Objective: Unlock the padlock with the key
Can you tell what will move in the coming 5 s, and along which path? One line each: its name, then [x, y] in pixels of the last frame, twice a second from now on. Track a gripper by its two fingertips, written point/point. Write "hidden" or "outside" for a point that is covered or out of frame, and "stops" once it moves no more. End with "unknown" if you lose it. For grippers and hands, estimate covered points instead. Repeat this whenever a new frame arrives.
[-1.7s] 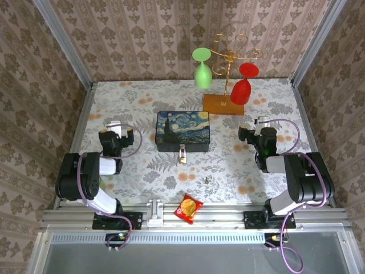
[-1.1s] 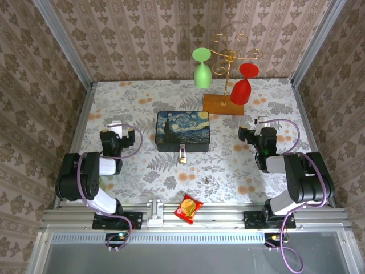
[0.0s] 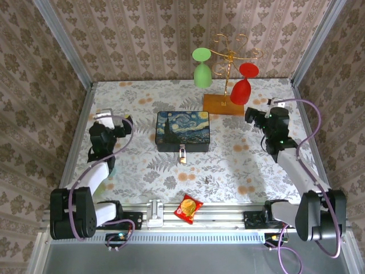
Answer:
robot's left gripper: [107, 118]/[127, 116] [140, 130]/[155, 128] [168, 162]/[185, 163] [173, 165]/[190, 166] [174, 165]/[191, 165] [172, 163]/[189, 164] [170, 164]/[187, 164] [170, 165]/[187, 165] [170, 166]/[186, 166] [168, 165]/[185, 165] [166, 165]/[182, 165]
robot's right gripper: [252, 109]/[272, 113] [227, 139]/[242, 142] [210, 178]/[221, 177] [206, 180]/[215, 180] [207, 177]/[216, 178] [206, 177]/[214, 178] [205, 177]/[214, 179] [206, 178]/[214, 180] [204, 179]/[212, 180] [198, 184]/[207, 185] [199, 183]/[208, 184]

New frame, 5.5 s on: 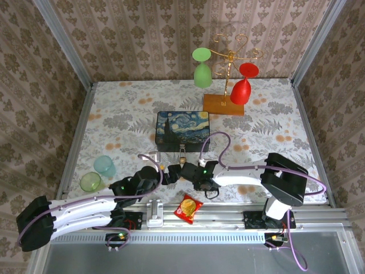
robot's left gripper: [164, 166]/[180, 165] [162, 166]/[178, 165] [162, 167]/[178, 166] [163, 167]/[180, 166] [163, 167]/[180, 165] [164, 167]/[180, 165] [165, 167]/[181, 165] [172, 161]/[188, 159] [191, 155]/[201, 150] [201, 160]/[204, 149] [202, 154]/[202, 148]
robot's right gripper: [201, 183]/[208, 183] [202, 182]/[207, 182] [204, 181]/[209, 180] [212, 178]/[221, 177] [214, 173]/[223, 172] [213, 175]/[219, 174] [214, 174]/[215, 174] [217, 170]/[217, 170] [209, 161]/[209, 161] [202, 159]/[202, 159] [201, 160]/[201, 160]

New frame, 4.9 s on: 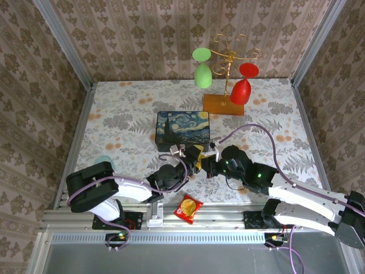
small silver key: hidden hidden hidden [201, 149] [198, 148] [198, 147] [200, 149] [203, 151] [205, 153] [208, 158] [209, 159]
robot's left gripper: [203, 155]/[202, 147] [201, 153]/[201, 150] [200, 152]/[200, 152] [198, 141]/[198, 141] [201, 138]/[201, 138] [201, 137]/[201, 137] [201, 137]/[201, 137] [183, 131]/[190, 134] [171, 154]/[184, 156] [177, 154]/[187, 157] [182, 153]/[189, 156]
robot's right gripper: [201, 160]/[201, 160] [201, 159]/[202, 159] [201, 160]/[206, 158] [202, 153]/[207, 151] [200, 150]/[202, 148] [199, 149]/[200, 148] [199, 148]/[199, 148] [203, 150]/[203, 150] [208, 156]/[208, 156] [211, 161]/[211, 161] [212, 161]/[213, 161]

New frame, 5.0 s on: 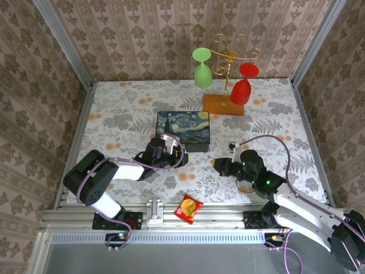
small silver key: [209, 159] [209, 161] [209, 162] [209, 162] [208, 162] [207, 163] [206, 164] [201, 166] [195, 165] stops
robot's left gripper: [182, 153]/[189, 156] [182, 155]/[187, 157] [182, 156]/[186, 157] [184, 158]/[187, 159] [185, 157]/[188, 157] [186, 154]/[188, 154] [186, 152]/[187, 153] [185, 152]/[185, 152] [183, 151]/[183, 151] [180, 153]/[181, 152] [181, 152]/[187, 151]
robot's right gripper: [212, 161]/[213, 161] [212, 163]/[212, 163] [212, 163]/[212, 163] [212, 163]/[212, 163] [210, 164]/[210, 164] [210, 164]/[210, 164] [209, 166]/[209, 166] [203, 168]/[204, 168] [198, 167]/[198, 167] stops

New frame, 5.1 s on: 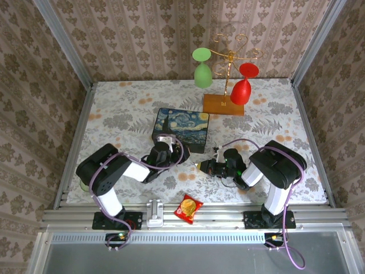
Starry Night tin box: [181, 130] [181, 130] [182, 130] [182, 129] [182, 128] [183, 127] [183, 126] [184, 127] [189, 130] stops
small silver key: [194, 163] [194, 163] [195, 163] [194, 160] [193, 157] [194, 156] stops
robot's left gripper: [182, 151]/[189, 150] [185, 150]/[189, 150] [189, 151]/[190, 150] [189, 148]/[190, 148] [189, 148]/[190, 148] [190, 148]/[191, 147] [190, 147]/[191, 147] [191, 147]/[192, 147] stops
robot's right gripper: [198, 166]/[198, 166] [198, 166]/[198, 166] [198, 165]/[198, 165] [197, 163]/[197, 163] [197, 159]/[197, 159] [197, 158]/[197, 158] [197, 158]/[197, 158] [198, 157]/[198, 157] [198, 158]/[199, 158] [199, 158]/[199, 158] [197, 155]/[197, 155]

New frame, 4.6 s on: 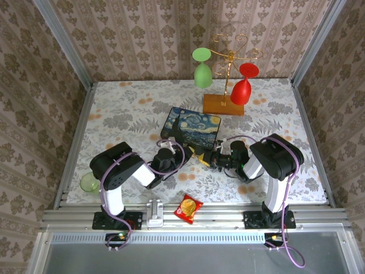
Starry Night tin box: [190, 131] [188, 129] [190, 130] [192, 130] [190, 129] [193, 131] [194, 132] [197, 133] [199, 135] stops
brass padlock: [190, 151] [189, 148] [192, 151] [194, 151] [193, 150] [195, 153] [196, 154] [197, 155] [198, 156] stops
small silver key: [197, 156] [195, 153] [197, 156] [199, 158] [199, 156] [200, 159] [201, 159] [202, 161] [203, 162] stops
robot's left gripper: [193, 150]/[194, 150] [193, 148]/[194, 148] [195, 151]/[195, 150] [196, 152]/[197, 151] [196, 150]/[196, 149] [197, 152]/[197, 152] [197, 153]/[198, 152] [199, 154]/[199, 153] [200, 156]/[201, 155] stops
robot's right gripper: [199, 158]/[199, 158] [197, 155]/[197, 155] [198, 157]/[198, 158] [200, 160]/[200, 160] [201, 158]/[201, 158] [201, 161]/[201, 161] [201, 161]/[201, 161] [201, 161]/[203, 163] [209, 159]/[215, 162] [209, 170]/[216, 167] [203, 168]/[209, 163]

